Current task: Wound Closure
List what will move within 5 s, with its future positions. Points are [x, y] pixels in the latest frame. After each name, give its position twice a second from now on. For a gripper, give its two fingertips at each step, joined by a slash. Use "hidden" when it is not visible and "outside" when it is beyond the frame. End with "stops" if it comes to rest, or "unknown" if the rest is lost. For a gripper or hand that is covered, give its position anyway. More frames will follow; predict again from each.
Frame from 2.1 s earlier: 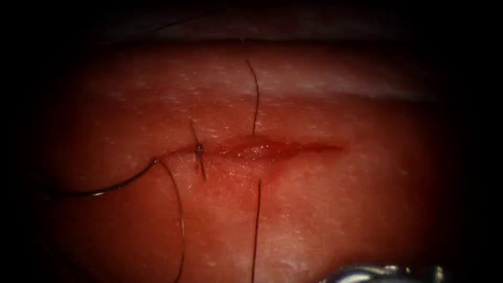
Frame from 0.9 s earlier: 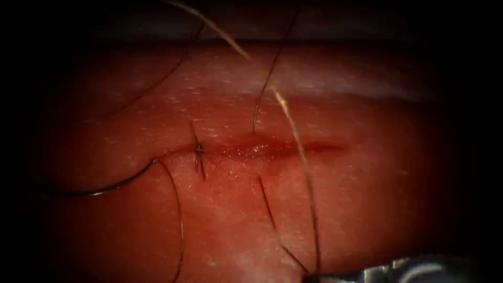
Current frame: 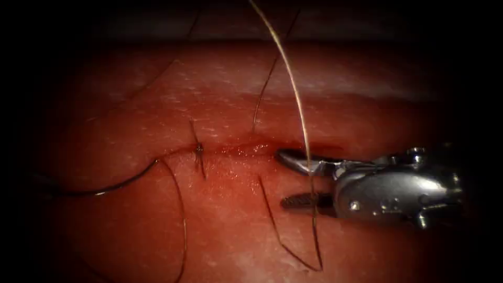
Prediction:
thin suture thread: [242, 134] [242, 137] [232, 144] [209, 154] [242, 147] [255, 145] stops
right gripper: [277, 154]/[281, 203] [251, 187]/[252, 197] [244, 224]/[245, 231] [247, 234]/[251, 232] [292, 163]/[307, 129] [276, 121]/[298, 82] [219, 97]/[244, 74] [223, 88]/[248, 63] [227, 79]/[253, 51] [225, 75]/[243, 55] [224, 71]/[234, 60]

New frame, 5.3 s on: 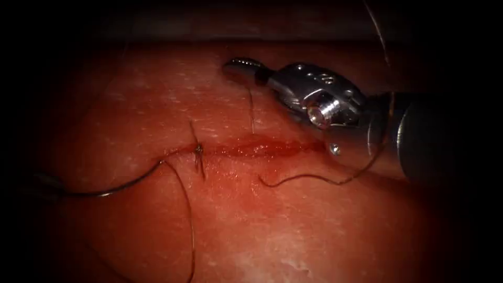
curved suture needle: [108, 189] [108, 189] [100, 181] [95, 177] [96, 178] [97, 179] [98, 179] [99, 180] [99, 180] [101, 181] [107, 180]
thin suture thread: [255, 143] [245, 151] [249, 144] [253, 136] [254, 135] [254, 134] [255, 133] [255, 132] [255, 131] [259, 132] [266, 136]
left gripper: outside outside outside outside outside outside [281, 36]/[254, 121] [288, 29]/[263, 110] [295, 22]/[271, 100] [305, 34]/[288, 89] [303, 75]/[300, 90]
right gripper: [222, 68]/[228, 62] [236, 42]/[242, 36] [243, 43]/[262, 20] [247, 48]/[276, 13] [253, 49]/[281, 14] [258, 50]/[286, 16] [261, 52]/[288, 19] [260, 54]/[287, 22] [259, 57]/[285, 26] [259, 58]/[284, 27] [271, 56]/[295, 22]

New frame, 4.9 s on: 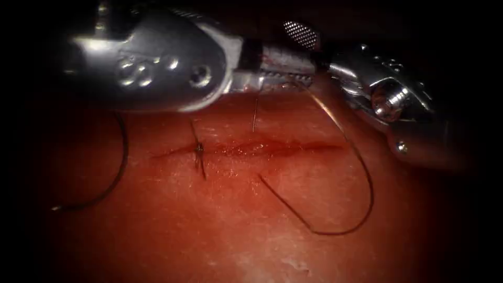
curved suture needle: [106, 181] [112, 179] [118, 173] [115, 177] [115, 178] [119, 173] [124, 168] [123, 164] [123, 161] stops
thin suture thread: [267, 134] [259, 148] [253, 151] [254, 151] [253, 151] [258, 143] [264, 135] [273, 137] [274, 135] [275, 134] [276, 138]
left gripper: [315, 65]/[311, 81] [256, 115]/[254, 127] [233, 112]/[229, 123] [237, 113]/[234, 124] [234, 111]/[231, 124] [218, 90]/[213, 119] [194, 67]/[188, 114] [156, 61]/[151, 105] [152, 69]/[149, 99] [149, 77]/[148, 94] [154, 78]/[153, 93]
right gripper: [260, 57]/[284, 24] [316, 50]/[338, 13] [334, 170]/[358, 107] [221, 180]/[260, 116] [218, 173]/[253, 119] [251, 158]/[272, 125] [289, 146]/[297, 132] [339, 158]/[347, 145] [344, 159]/[352, 145] [349, 159]/[357, 145] [333, 198]/[350, 143]

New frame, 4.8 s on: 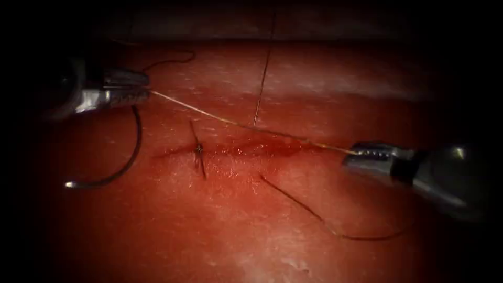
curved suture needle: [123, 159] [123, 157] [127, 146] [135, 127] [136, 128] [131, 141] [127, 151] [127, 141] [127, 131] [130, 124] [132, 121]
thin suture thread: [275, 134] [278, 141] [278, 140] [272, 133] [268, 129] [265, 125] [261, 121] [254, 114] [248, 107] [244, 105] [231, 97]
left gripper: [149, 79]/[149, 94] [163, 74]/[163, 88] [187, 73]/[187, 87] [221, 86]/[221, 100] [233, 86]/[234, 100] [232, 79]/[233, 94] [232, 76]/[233, 92] [238, 96]/[238, 112] [245, 116]/[244, 131] [246, 133]/[248, 146] [237, 132]/[237, 145]
right gripper: [343, 162]/[352, 148] [352, 168]/[365, 118] [351, 105]/[354, 93] [263, 127]/[266, 114] [222, 140]/[231, 115] [213, 145]/[232, 102] [206, 149]/[233, 91] [209, 141]/[233, 88] [211, 134]/[232, 84] [241, 121]/[264, 81] [248, 92]/[270, 63]

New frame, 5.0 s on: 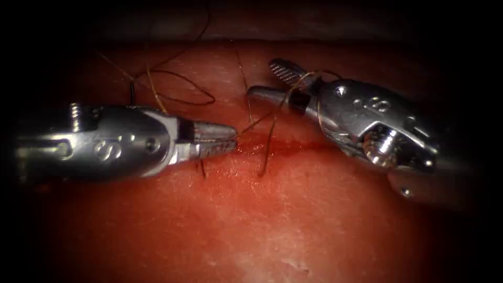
curved suture needle: [132, 121] [129, 115] [127, 108] [123, 101] [88, 82] [148, 76] [180, 71] [189, 61] [197, 53] [200, 52] [202, 51]
thin suture thread: [231, 97] [225, 86] [220, 82] [215, 79] [234, 91] [221, 88] [245, 102] [261, 126] [266, 129] [266, 132] [265, 135]
left gripper: [237, 132]/[237, 145] [229, 108]/[229, 119] [225, 101]/[225, 113] [219, 91]/[220, 103] outside outside outside outside outside outside outside
right gripper: [248, 92]/[270, 63] [229, 85]/[252, 59] [215, 76]/[237, 52] [218, 60]/[226, 51] [241, 105]/[249, 97] [235, 148]/[243, 140] [229, 175]/[237, 165] [230, 218]/[239, 208] [230, 235]/[238, 225] [221, 247]/[229, 237] [211, 259]/[220, 248]

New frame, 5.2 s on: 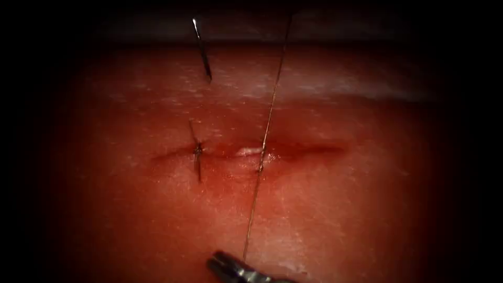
curved suture needle: [203, 50] [202, 53] [206, 60] [206, 63] [176, 82] [158, 97] [159, 101] [160, 105] [150, 103] [154, 95] [156, 93]
thin suture thread: [265, 137] [253, 147] [249, 148] [244, 144] [235, 139] [226, 136] [218, 134] [209, 132] [213, 139] [219, 145] [219, 145]
left gripper: outside outside outside outside outside outside outside [159, 134]/[158, 148] [186, 146]/[185, 159] [209, 133]/[207, 146] [207, 120]/[205, 133]
right gripper: [207, 263]/[216, 253] [220, 239]/[220, 273] [227, 194]/[232, 203] [225, 167]/[232, 159] [226, 154]/[233, 147] [218, 140]/[227, 127] [200, 124]/[211, 103] [182, 108]/[196, 79] [194, 116]/[203, 85] [203, 146]/[199, 112] [212, 149]/[202, 117]

